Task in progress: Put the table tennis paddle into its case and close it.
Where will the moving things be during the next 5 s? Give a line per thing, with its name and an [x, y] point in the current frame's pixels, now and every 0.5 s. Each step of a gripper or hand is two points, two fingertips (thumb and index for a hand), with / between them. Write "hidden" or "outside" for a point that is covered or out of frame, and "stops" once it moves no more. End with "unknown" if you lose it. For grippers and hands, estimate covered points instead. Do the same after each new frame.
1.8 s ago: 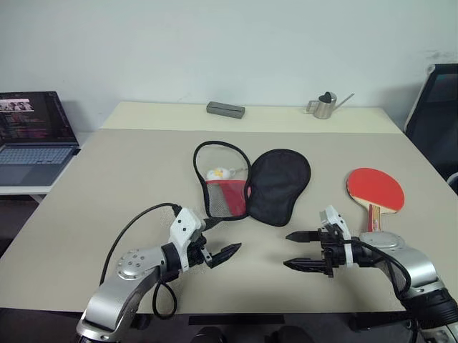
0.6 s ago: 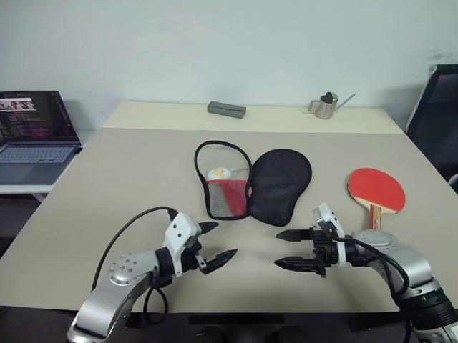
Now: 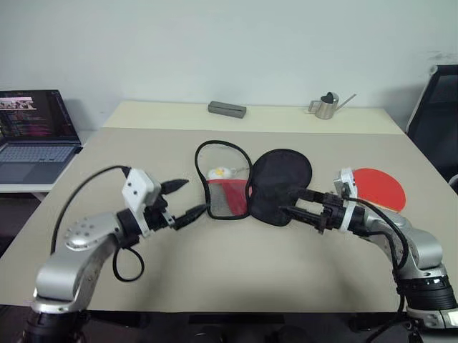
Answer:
black and red paddle case: [253, 183] [253, 183] [251, 182] [248, 182] [255, 190] [259, 196] stops
left gripper: [189, 181]/[210, 204] [184, 153]/[201, 178] [192, 157]/[206, 184] [181, 157]/[195, 184] [185, 162]/[198, 190] [188, 166]/[200, 195] [189, 166]/[200, 196] [191, 166]/[202, 195] [196, 164]/[207, 195] [219, 165]/[225, 198] [242, 163]/[243, 198]
right gripper: [288, 191]/[278, 207] [306, 186]/[289, 194] [301, 188]/[283, 190] [295, 188]/[292, 189] [304, 197]/[301, 198] [308, 202]/[305, 203] [310, 199]/[306, 199] [323, 189]/[311, 190] [345, 175]/[320, 179] [373, 195]/[345, 199] [380, 205]/[353, 205]

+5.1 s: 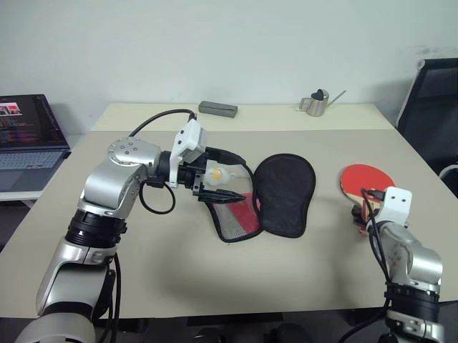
red table tennis paddle: [374, 197] [370, 193] [369, 192] [373, 179] [335, 155] [295, 168] [286, 184] [284, 190] stops
left gripper: [246, 163]/[246, 198] [244, 164]/[244, 200] [242, 164]/[241, 201] [219, 162]/[221, 196] [196, 160]/[201, 192] [185, 157]/[191, 188] [188, 150]/[191, 183] [191, 150]/[194, 182] [192, 150]/[194, 182] [198, 166]/[199, 199] [210, 190]/[207, 227]
right gripper: [381, 207]/[354, 206] [375, 203]/[351, 203] [370, 197]/[357, 197] [373, 184]/[363, 184] [342, 164]/[333, 165] [305, 176]/[296, 178] [294, 189]/[285, 191] [293, 196]/[281, 197] [296, 185]/[274, 186] [299, 186]/[281, 189] [306, 210]/[302, 212]

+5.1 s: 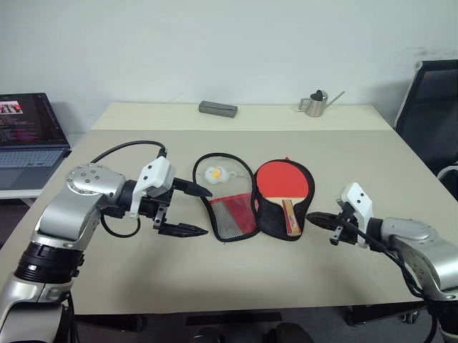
black and red paddle case: [255, 197] [255, 197] [256, 197] [258, 197] [258, 197] [258, 197] [260, 197] [261, 196] [268, 194] [286, 197] [288, 198]
left gripper: [213, 195]/[208, 232] [215, 197]/[211, 233] [215, 198]/[211, 234] [213, 199]/[210, 237] [212, 197]/[209, 234] [166, 184]/[179, 209] [185, 182]/[197, 206] [205, 179]/[215, 203] [229, 173]/[240, 196] [264, 171]/[273, 196] [270, 160]/[280, 186]
right gripper: [308, 214]/[306, 217] [303, 227]/[301, 230] [299, 228]/[297, 230] [304, 226]/[302, 228] [298, 225]/[296, 227] [287, 199]/[285, 201] [286, 196]/[284, 198] [286, 193]/[284, 195] [298, 193]/[297, 196] [322, 195]/[321, 198] [329, 193]/[328, 196]

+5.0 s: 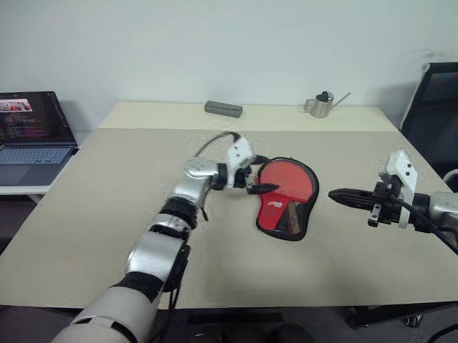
red table tennis paddle: [288, 194] [288, 194] [288, 194] [285, 193] [282, 192] [281, 191] [282, 198] [283, 218] [284, 233] [284, 238] [287, 239]
black and red paddle case: [288, 198] [288, 198] [288, 198] [286, 197] [282, 197] [282, 194] [283, 202] [283, 223] [284, 240] [285, 246] [288, 247]
white plush keychain: [223, 172] [223, 172] [223, 172] [220, 173] [217, 173] [217, 173] [220, 173] [226, 175] [233, 181] [236, 184] [239, 185]
left gripper: [270, 160]/[280, 186] [227, 165]/[231, 196] [218, 163]/[221, 195] [215, 161]/[219, 193] [214, 161]/[218, 193] [207, 166]/[213, 196] [197, 193]/[198, 227] [204, 199]/[203, 236] [210, 208]/[206, 247] [212, 214]/[208, 253] [212, 215]/[208, 254]
right gripper: [329, 193]/[328, 196] [324, 190]/[308, 207] [321, 202]/[301, 204] [305, 204]/[293, 204] [291, 205]/[286, 203] [293, 206]/[290, 204] [296, 212]/[293, 210] [299, 233]/[295, 232] [300, 251]/[297, 250] [302, 257]/[298, 256] [304, 257]/[301, 256]

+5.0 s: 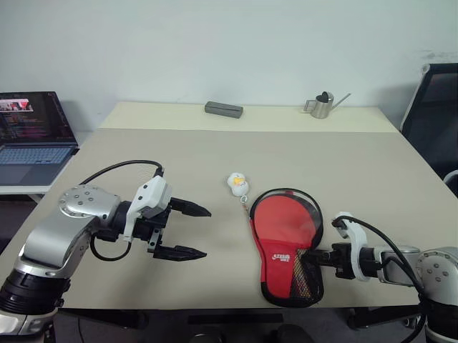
left gripper: [212, 215]/[208, 254] [212, 215]/[208, 255] [211, 216]/[208, 255] [210, 214]/[207, 252] [201, 199]/[203, 234] [187, 180]/[199, 208] [201, 177]/[215, 200] [215, 173]/[232, 192] [228, 174]/[245, 187] [237, 181]/[252, 193] [238, 187]/[247, 193]
right gripper: [304, 257]/[301, 256] [307, 257]/[302, 255] [310, 256]/[305, 254] [318, 246]/[308, 249] [312, 208]/[298, 228] [282, 204]/[272, 231] [279, 206]/[267, 230] [276, 208]/[261, 229] [273, 209]/[258, 229] stops

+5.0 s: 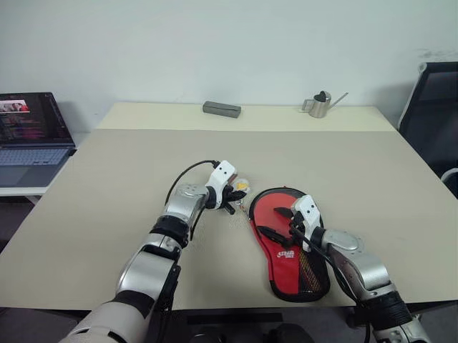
red table tennis paddle: [292, 238] [288, 238] [287, 238] [285, 239] [283, 239] [283, 239] [284, 239] [288, 240] stops
white plush keychain: [240, 189] [236, 197] [236, 192] [239, 181] [242, 171] [242, 170] [243, 168] hidden hidden hidden hidden
white VR controller: hidden hidden hidden hidden hidden hidden hidden hidden hidden [12, 193] [27, 187]
left gripper: [238, 187]/[247, 193] [235, 196]/[243, 202] [235, 191]/[243, 197] [238, 180]/[245, 186] [240, 169]/[248, 175] [242, 168]/[249, 174] [245, 166]/[251, 172] [248, 167]/[253, 174] [256, 167]/[260, 173] [264, 166]/[267, 172] [269, 166]/[272, 172]
right gripper: [273, 209]/[256, 227] [275, 210]/[259, 230] [271, 208]/[253, 226] [269, 208]/[250, 224] [267, 208]/[246, 223] [265, 213]/[245, 230] [263, 220]/[244, 238] [268, 223]/[248, 241] [276, 231]/[254, 248] [281, 237]/[259, 254] [286, 240]/[262, 257]
human hand: outside outside outside outside outside outside outside outside outside [6, 180]/[25, 178] [22, 175]/[43, 171]

